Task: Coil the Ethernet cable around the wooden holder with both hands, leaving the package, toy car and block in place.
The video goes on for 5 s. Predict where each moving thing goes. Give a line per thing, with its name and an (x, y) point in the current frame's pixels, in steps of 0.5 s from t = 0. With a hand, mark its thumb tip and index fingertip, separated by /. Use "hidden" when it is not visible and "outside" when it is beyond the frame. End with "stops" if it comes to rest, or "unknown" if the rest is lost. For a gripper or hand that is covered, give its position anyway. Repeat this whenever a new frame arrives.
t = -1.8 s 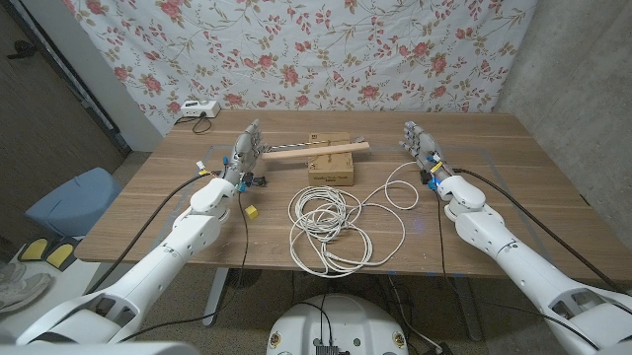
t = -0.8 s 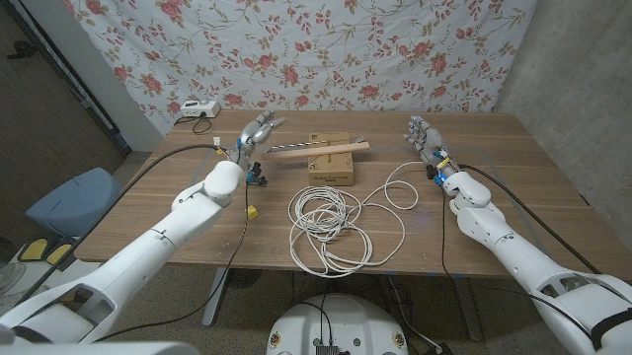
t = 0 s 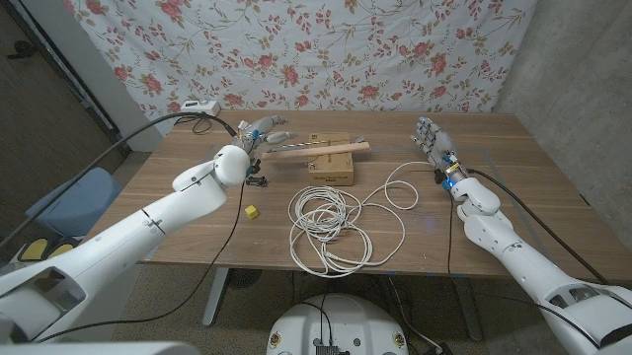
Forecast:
left robot hand: (297, 135)/(286, 121) (297, 144)/(289, 128) (297, 153)/(291, 136) (298, 157)/(293, 139) (301, 158)/(297, 140) (307, 159)/(301, 141) (313, 160)/(304, 141) (312, 162)/(301, 140) (309, 160)/(296, 136) (306, 156)/(290, 130) (306, 147)/(291, 125)
right robot hand: (411, 137)/(421, 118) (414, 138)/(424, 119) (417, 139)/(427, 120) (419, 139)/(429, 120) (421, 140)/(431, 121) (422, 140)/(433, 120) (423, 139)/(435, 119) (427, 136)/(439, 116) (430, 133)/(442, 113) (429, 130)/(441, 110) (427, 129)/(438, 109)

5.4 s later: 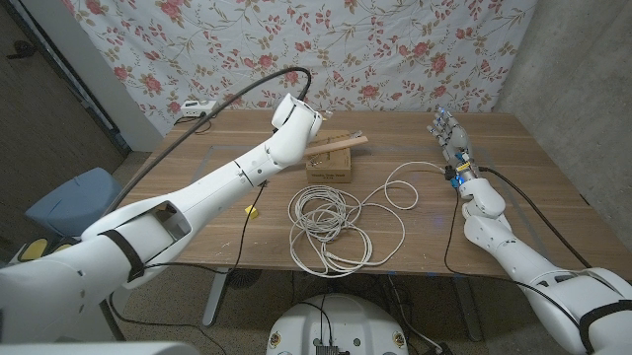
wooden clip hanger: (316, 148) (316, 148) (316, 148) (317, 151) (319, 154) (318, 144) (319, 126) (319, 115) (317, 115) (317, 111) (313, 107)
left robot hand: (306, 145)/(290, 123) (307, 149)/(289, 128) (309, 157)/(291, 136) (309, 159)/(294, 142) (309, 162)/(297, 147) (310, 155)/(304, 141) (309, 141)/(310, 130) (303, 134)/(312, 124) (304, 134)/(318, 125) (301, 129)/(318, 125) (293, 125)/(312, 122)
right robot hand: (428, 127)/(438, 106) (429, 128)/(439, 108) (430, 128)/(441, 109) (430, 127)/(441, 108) (430, 126)/(441, 106) (429, 125)/(439, 106) (431, 127)/(439, 108) (435, 133)/(437, 116) (438, 138)/(435, 122) (427, 140)/(427, 129) (419, 153)/(418, 139)

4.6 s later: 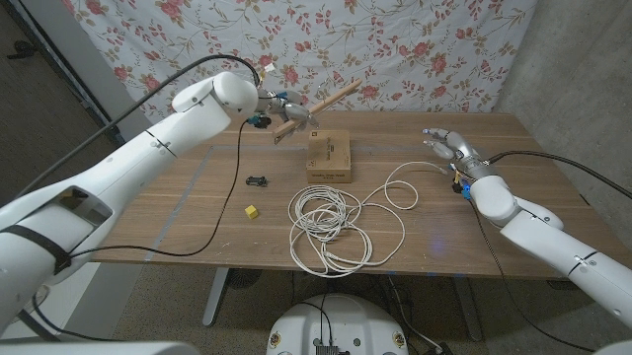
wooden clip hanger: (317, 111) (312, 106) (302, 104) (296, 97) (293, 92) (300, 94) (308, 96) (319, 97) (328, 99) (339, 105) (354, 109)
white Ethernet cable: (341, 223) (341, 223) (341, 223) (341, 223) (341, 223) (341, 222) (341, 221) (341, 218) (341, 215) (341, 212) (341, 209)
left robot hand: (300, 129)/(317, 125) (291, 124)/(311, 121) (279, 117)/(299, 118) (272, 112)/(294, 112) (268, 108)/(291, 107) (276, 110)/(298, 109) (283, 112)/(305, 111) (293, 115)/(316, 113) (303, 120)/(326, 116) (312, 127)/(335, 123) (324, 133)/(349, 128)
right robot hand: (425, 142)/(424, 131) (418, 156)/(417, 141) (414, 164)/(414, 145) (409, 170)/(408, 150) (405, 172)/(403, 152) (408, 161)/(404, 145) (411, 150)/(405, 138) (418, 134)/(412, 123) (429, 108)/(424, 99) (431, 87)/(426, 76) (425, 65)/(419, 54)

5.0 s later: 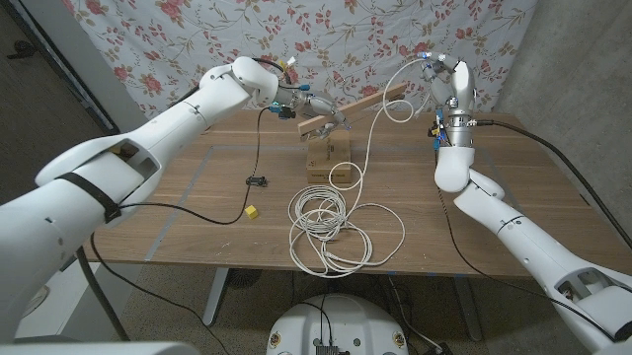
wooden clip hanger: (354, 109) (362, 117) (365, 122) (368, 126) (372, 131) (375, 133) (372, 131) (369, 123) (367, 112) (363, 96) (368, 84)
left robot hand: (324, 133)/(349, 128) (332, 140)/(357, 134) (334, 144)/(360, 139) (336, 148)/(364, 145) (337, 152)/(366, 149) (337, 155)/(366, 152) (332, 156)/(361, 152) (327, 152)/(357, 148) (324, 147)/(355, 141) (326, 134)/(355, 121) (332, 121)/(358, 104)
right robot hand: (425, 65)/(419, 54) (422, 41)/(416, 30) (416, 28)/(412, 18) (411, 14)/(409, 7) (400, 4)/(396, 0) (387, 11)/(376, 6) (393, 32)/(382, 26) (406, 59)/(397, 54) (417, 88)/(408, 81) (412, 106)/(406, 100) (407, 121)/(400, 111)

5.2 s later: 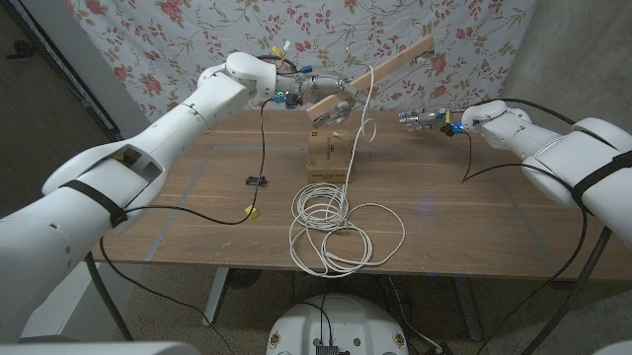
wooden clip hanger: (371, 80) (380, 77) (388, 76) stops
white Ethernet cable: (338, 208) (339, 207) (341, 207) (342, 208) (342, 208) (343, 208) (343, 208) (344, 207) (347, 207) stops
left robot hand: (336, 117)/(360, 100) (349, 110)/(372, 95) (357, 107)/(380, 94) (366, 109)/(389, 96) (369, 108)/(391, 95) (373, 107)/(393, 95) (374, 106)/(394, 94) (372, 104)/(391, 90) stops
right robot hand: (406, 127)/(399, 115) (399, 131)/(394, 120) (386, 135)/(380, 121) (377, 129)/(372, 114) (368, 129)/(364, 116) (358, 129)/(356, 117) (354, 129)/(354, 116) (367, 135)/(361, 116) (390, 149)/(393, 129) (413, 150)/(417, 131) (454, 143)/(461, 122)

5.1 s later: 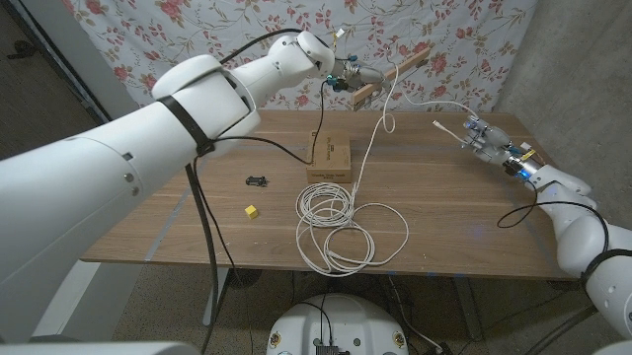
wooden clip hanger: (392, 78) (400, 81) (410, 91) (419, 110) (423, 135) (418, 145) (418, 138) (419, 128) (419, 104) (411, 90) (404, 80)
white Ethernet cable: (352, 205) (355, 204) (357, 205) (360, 204) (362, 205) (363, 204) (367, 204) (372, 204) (379, 201) (384, 198) (388, 196)
left robot hand: (371, 100)/(390, 88) (381, 102)/(398, 91) (389, 110)/(409, 102) (390, 127)/(414, 124) (379, 148)/(411, 152) (371, 154)/(401, 158) (369, 151)/(399, 152) (367, 146)/(399, 145) (371, 134)/(401, 128) (370, 124)/(398, 113) (368, 116)/(395, 103)
right robot hand: (463, 142)/(470, 119) (475, 127)/(476, 97) (467, 115)/(475, 83) (491, 84)/(509, 53) (515, 62)/(540, 33) (521, 42)/(542, 10) (504, 50)/(515, 22) (487, 61)/(488, 38) (468, 82)/(466, 68) (447, 106)/(446, 91) (431, 124)/(431, 108)

